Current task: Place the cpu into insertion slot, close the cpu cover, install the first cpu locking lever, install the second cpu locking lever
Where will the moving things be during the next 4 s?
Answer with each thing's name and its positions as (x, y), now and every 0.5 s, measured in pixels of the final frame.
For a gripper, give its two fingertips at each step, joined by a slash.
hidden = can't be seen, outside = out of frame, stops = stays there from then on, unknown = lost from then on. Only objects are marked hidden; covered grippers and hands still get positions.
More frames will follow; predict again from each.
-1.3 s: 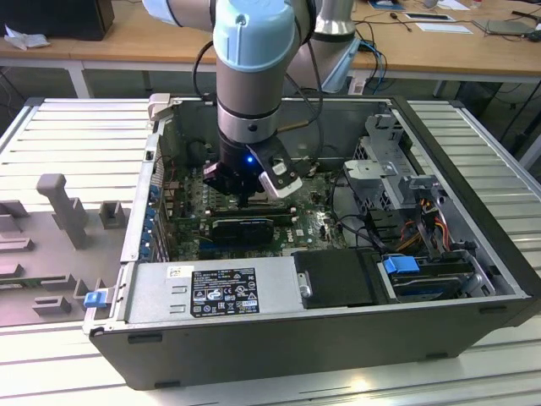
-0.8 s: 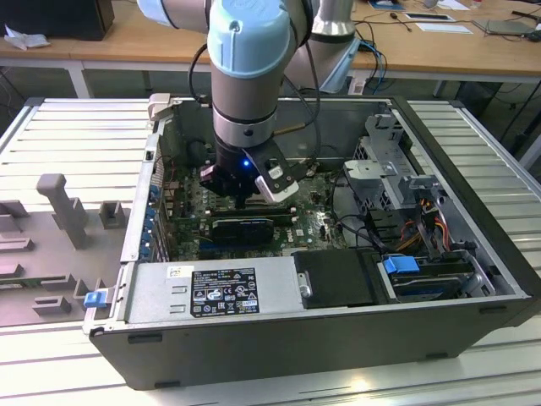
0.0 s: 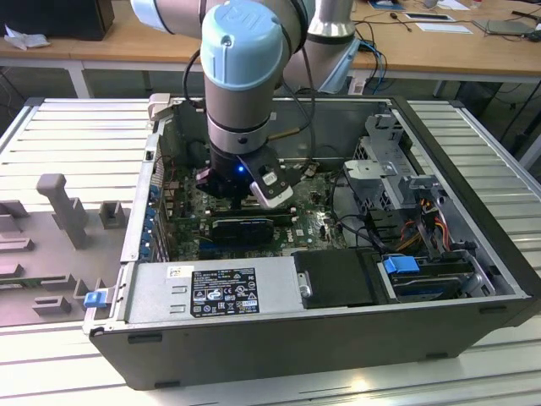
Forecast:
gripper: (236, 207)/(236, 207) (235, 207)/(235, 207) (233, 207)/(232, 207) (232, 206)/(232, 206) (231, 205)/(230, 205) (229, 205)/(228, 205) (228, 202)/(228, 202) (228, 191)/(228, 191) (228, 190)/(228, 190)

